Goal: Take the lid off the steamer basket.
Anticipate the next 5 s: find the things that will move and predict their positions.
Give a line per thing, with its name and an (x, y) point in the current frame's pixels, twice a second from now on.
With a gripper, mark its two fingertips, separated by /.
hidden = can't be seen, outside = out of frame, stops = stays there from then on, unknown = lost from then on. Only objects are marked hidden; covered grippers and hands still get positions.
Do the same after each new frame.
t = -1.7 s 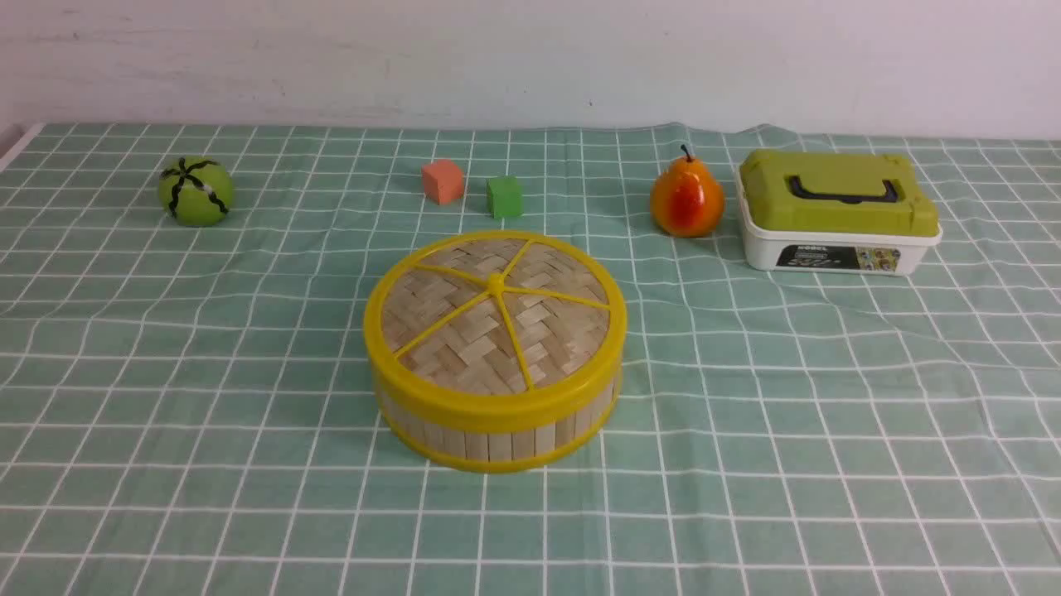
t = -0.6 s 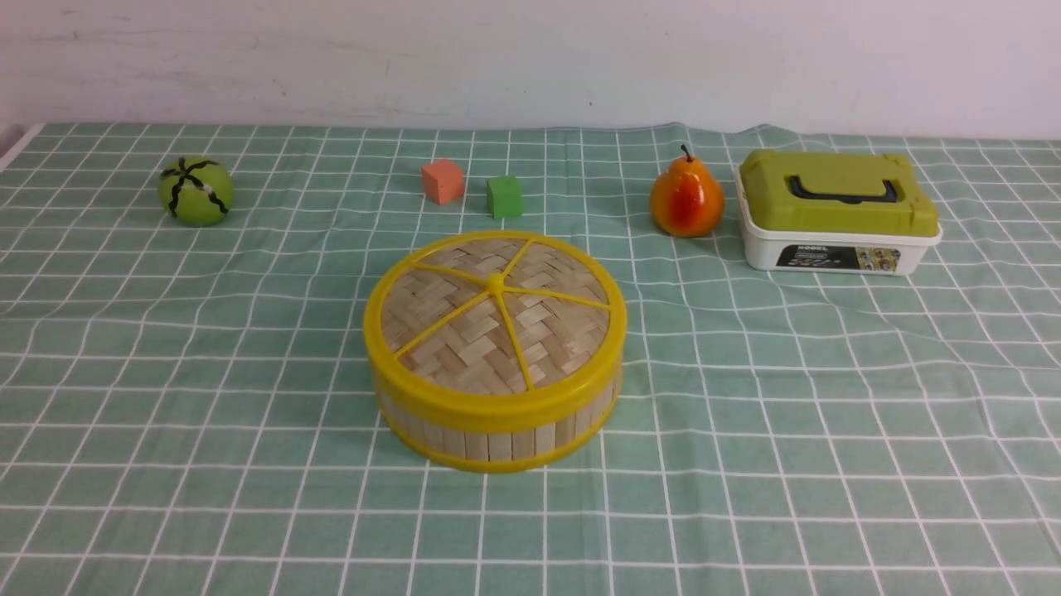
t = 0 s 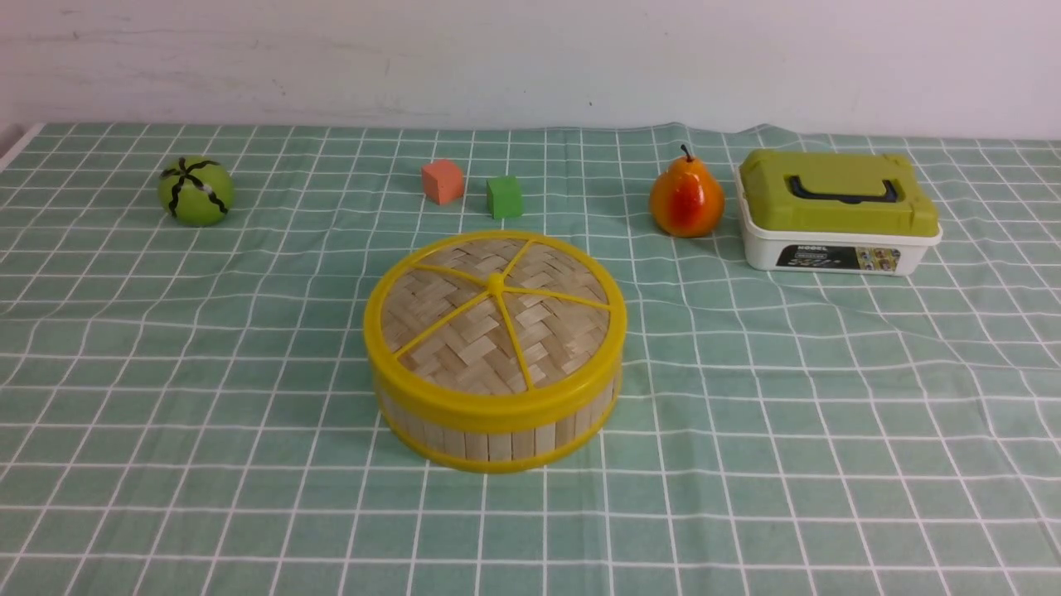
robot's left gripper: outside outside (3, 545)/outside (191, 513)/(191, 513) (322, 335)/(322, 335) (433, 263)/(433, 263) (470, 258)/(510, 262) (475, 273)/(510, 278) (473, 282)/(500, 287) (476, 279)/(502, 283) (487, 281)/(502, 283)

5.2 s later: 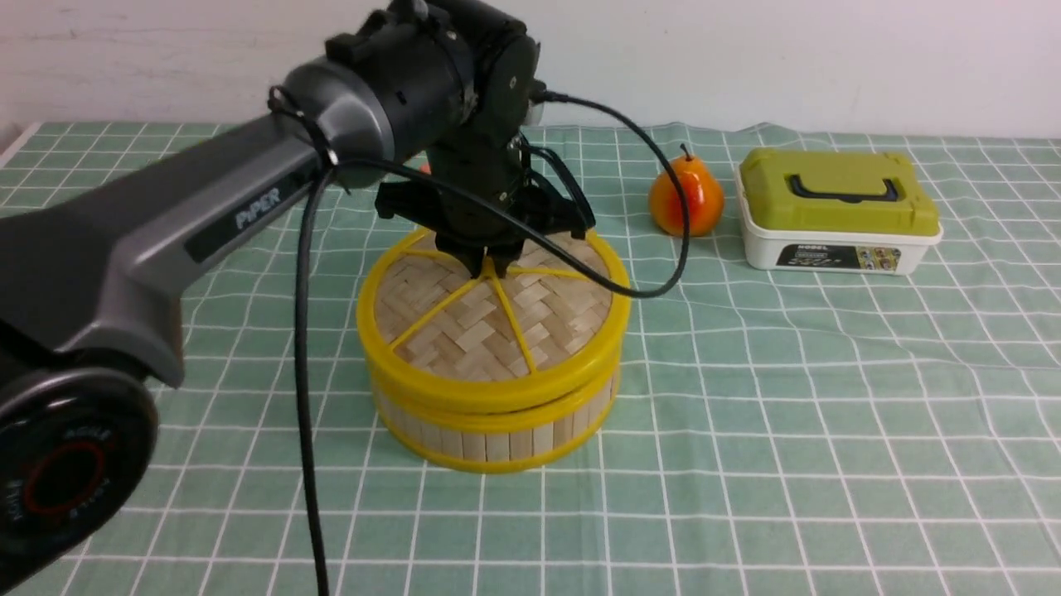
yellow-rimmed woven steamer lid: (494, 311) (348, 223) (159, 422) (206, 429) (234, 434) stops
robot's left gripper: (483, 254)/(499, 255) (330, 161)/(349, 164) (151, 362)/(171, 362) (216, 384)/(235, 382) (185, 317)/(236, 309) (71, 285)/(71, 285) (135, 499)/(135, 499) (143, 523)/(143, 523) (88, 592)/(88, 592) outside outside

